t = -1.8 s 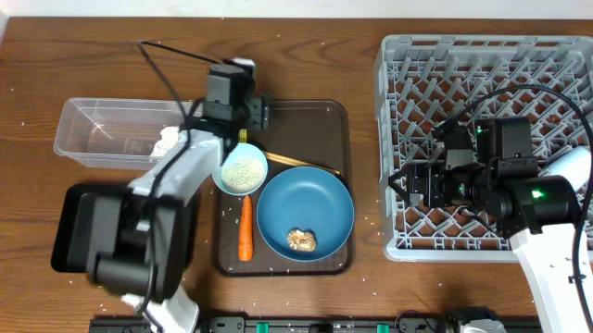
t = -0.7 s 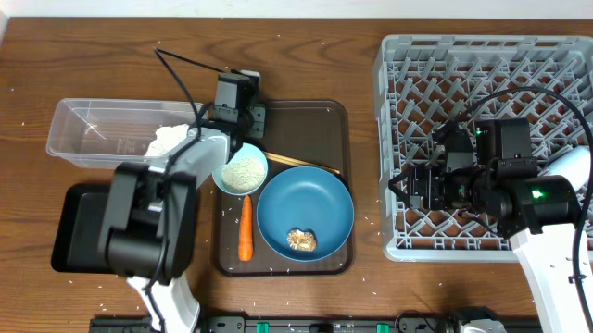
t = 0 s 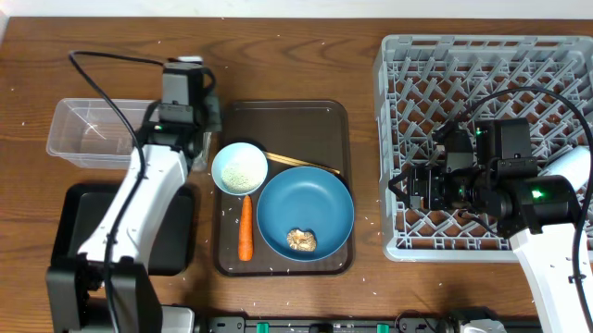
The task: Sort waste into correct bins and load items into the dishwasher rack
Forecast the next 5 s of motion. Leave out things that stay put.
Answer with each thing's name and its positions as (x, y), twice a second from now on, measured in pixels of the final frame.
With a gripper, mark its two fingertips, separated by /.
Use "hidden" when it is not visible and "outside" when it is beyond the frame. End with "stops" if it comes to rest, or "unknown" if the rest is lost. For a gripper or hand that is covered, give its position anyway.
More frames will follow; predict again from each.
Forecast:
robot's left gripper: (190, 103)/(191, 103) (156, 115)/(178, 110) (178, 129)/(214, 125) (226, 171)/(260, 177) (241, 177)/(272, 182) (258, 154)/(282, 159) (256, 157)/(277, 161) (254, 164)/(271, 167) (256, 157)/(273, 160) (259, 161)/(270, 163) (264, 165)/(265, 165)

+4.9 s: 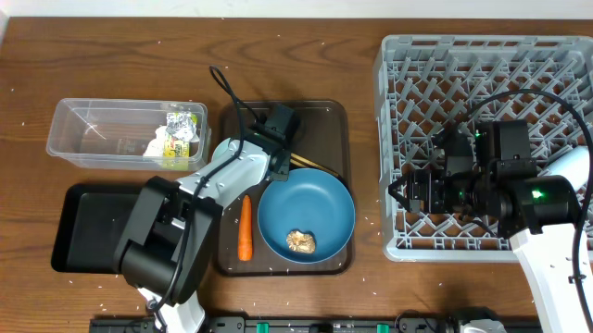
small light blue bowl: (238, 165) hidden (158, 191) (143, 201) (128, 204) (121, 201) (121, 202) (121, 202) (121, 199) (120, 191) (118, 190)
white rice: hidden hidden (156, 196) (143, 223) (135, 241) stops
robot's left gripper: (264, 166)/(265, 166) (257, 159)/(258, 159) (205, 161)/(207, 161) (149, 183)/(149, 182) (126, 190)/(126, 189) (125, 189)/(126, 188) (125, 189)/(125, 189) (130, 191)/(130, 191) (129, 182)/(130, 182) stops

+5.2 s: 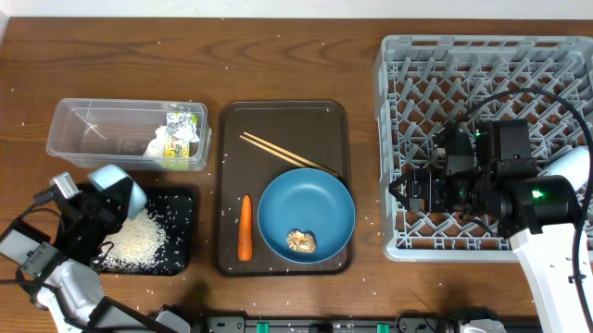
small light blue bowl: (118, 192) (120, 194) (120, 187) (118, 186) (116, 180) (110, 152) (187, 133) (218, 128) (204, 136) (261, 145) (299, 168)
robot's left gripper: (128, 180)/(128, 180) (130, 182)/(130, 181) (131, 178)/(132, 178) (129, 180)/(130, 180) (129, 177)/(130, 177) (123, 158)/(124, 159) (208, 134)/(208, 134) (236, 136)/(236, 137) (215, 123)/(216, 123) (287, 144)/(288, 144) (320, 204)/(320, 205)
robot's right gripper: (392, 188)/(429, 188) (392, 188)/(429, 189) (392, 188)/(429, 189) (392, 188)/(429, 189) (392, 187)/(429, 188) (392, 186)/(428, 186) (392, 181)/(427, 181) (392, 180)/(427, 180) (392, 177)/(427, 180) (392, 176)/(427, 180) (388, 150)/(422, 149)

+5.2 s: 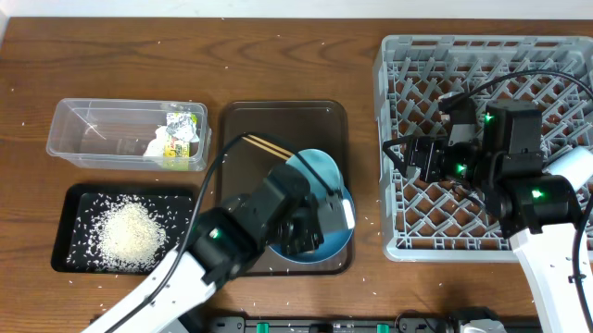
small light blue bowl: (313, 178) (323, 187) (329, 189) (330, 188) (330, 188) hidden hidden (287, 222) (290, 212) (329, 194) (413, 160)
robot's left gripper: (330, 213)/(330, 214) (339, 227)/(339, 228) (345, 224)/(345, 226) (346, 221)/(346, 227) (350, 213)/(351, 231) (346, 211)/(347, 231) (274, 168)/(287, 178) (178, 172)/(231, 170) stops
robot's right gripper: (384, 145)/(416, 144) (362, 163)/(381, 155) (335, 182)/(351, 172) (336, 180)/(344, 175) (342, 175)/(344, 174) (346, 180)/(353, 178) (338, 193)/(355, 191) (306, 211)/(331, 210) (312, 212)/(312, 212) (343, 194)/(343, 194) (475, 165)/(475, 165)

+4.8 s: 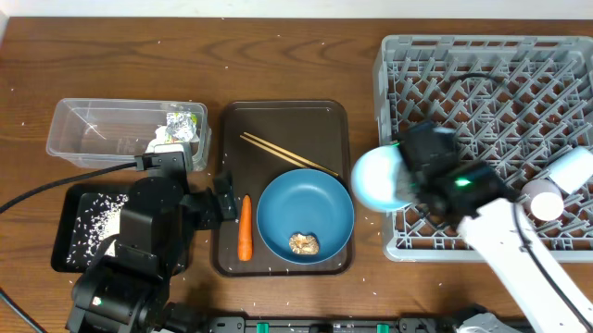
small light blue bowl: (383, 179) (458, 132) hidden (452, 119) (449, 114) (449, 115) (446, 113) (443, 111) hidden hidden hidden
robot's right gripper: (426, 180)/(426, 180) (493, 131)/(493, 131) (471, 113)/(471, 113) (475, 115)/(475, 115) (453, 116)/(454, 115) (454, 118)/(456, 118) (406, 131)/(425, 128) (398, 122)/(421, 121) (403, 124)/(415, 123) (418, 121)/(418, 121) (414, 125)/(433, 125)

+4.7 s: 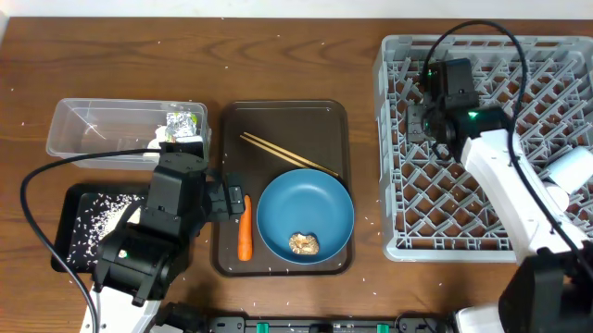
small light blue bowl: hidden hidden (444, 119) (438, 116) (429, 110) (427, 112) (426, 115) (430, 115) (456, 111) (483, 107) (478, 109)
robot's right gripper: (417, 120)/(426, 120) (414, 126)/(431, 125) (418, 120)/(418, 120) (446, 84)/(446, 84) (442, 85)/(442, 85) (437, 92)/(437, 92) (454, 105)/(467, 113) (448, 117)/(448, 117) (493, 109)/(493, 109) (524, 97)/(524, 97) (495, 99)/(495, 99)

